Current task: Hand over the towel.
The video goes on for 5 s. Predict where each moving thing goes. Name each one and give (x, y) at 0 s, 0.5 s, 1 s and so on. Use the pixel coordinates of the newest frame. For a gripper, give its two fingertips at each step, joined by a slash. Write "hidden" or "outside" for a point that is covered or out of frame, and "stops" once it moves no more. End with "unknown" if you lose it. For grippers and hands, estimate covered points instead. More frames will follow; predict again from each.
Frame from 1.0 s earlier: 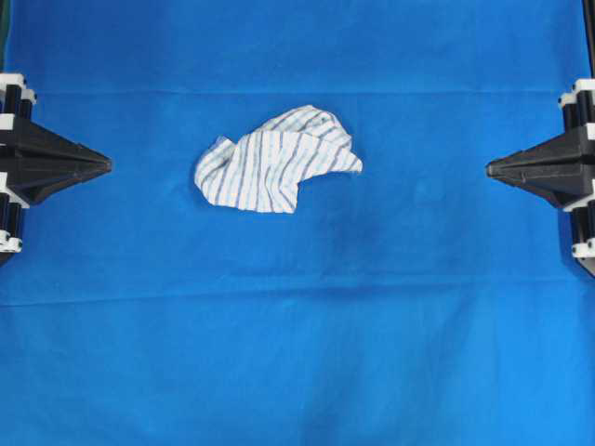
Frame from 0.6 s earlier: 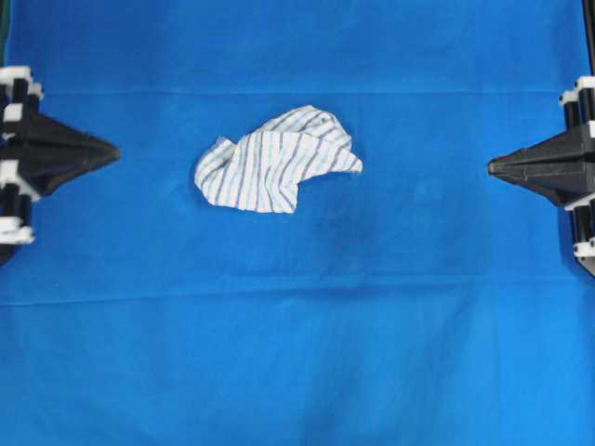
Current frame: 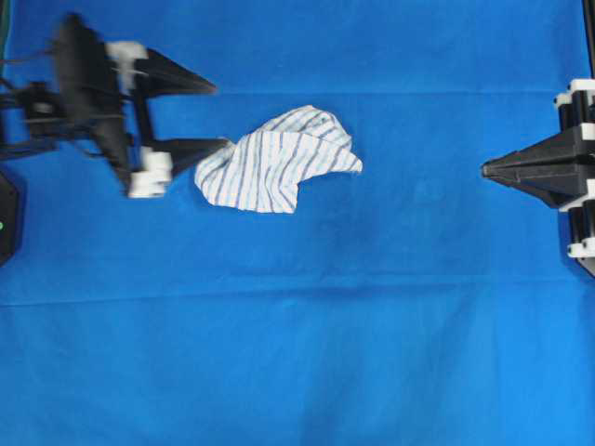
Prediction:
blue-striped white towel: (274, 162) (274, 162) (274, 160) (277, 136) (278, 143) (279, 158) (281, 172) (249, 171) (232, 170) (253, 171) (308, 174)
robot's left gripper: (215, 79)/(229, 147) (265, 112)/(283, 166) (267, 140)/(271, 151) (270, 110)/(272, 117) (259, 131)/(259, 140) (256, 143)/(256, 152) (256, 144)/(256, 153) (256, 148)/(256, 157) (255, 162)/(255, 172) (257, 163)/(256, 172) (220, 117)/(215, 206)
robot's right gripper: (477, 195)/(475, 173) (465, 200)/(462, 178) (461, 202)/(458, 180) (458, 203)/(456, 182) (452, 205)/(450, 184) (442, 205)/(440, 184) (389, 232)/(385, 156) (277, 229)/(278, 149) (233, 225)/(235, 147) (236, 202)/(237, 173) (302, 208)/(301, 179)

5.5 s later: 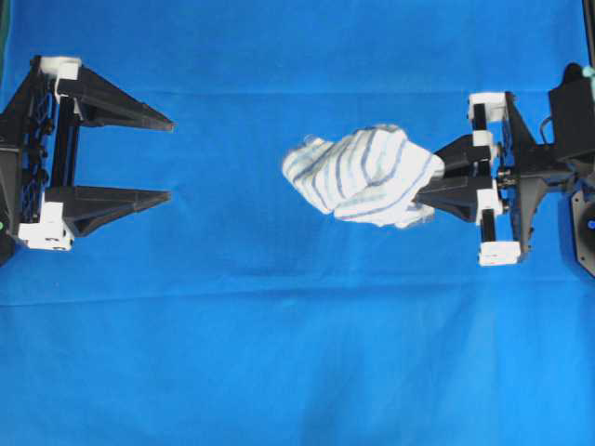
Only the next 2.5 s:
blue-striped white towel: (364, 177) (335, 179) (306, 182) (300, 182) stops
robot's right gripper: (387, 214)/(385, 185) (346, 209)/(347, 183) (310, 214)/(313, 193) (304, 216)/(308, 195) (310, 222)/(320, 162) (367, 195)/(371, 118)

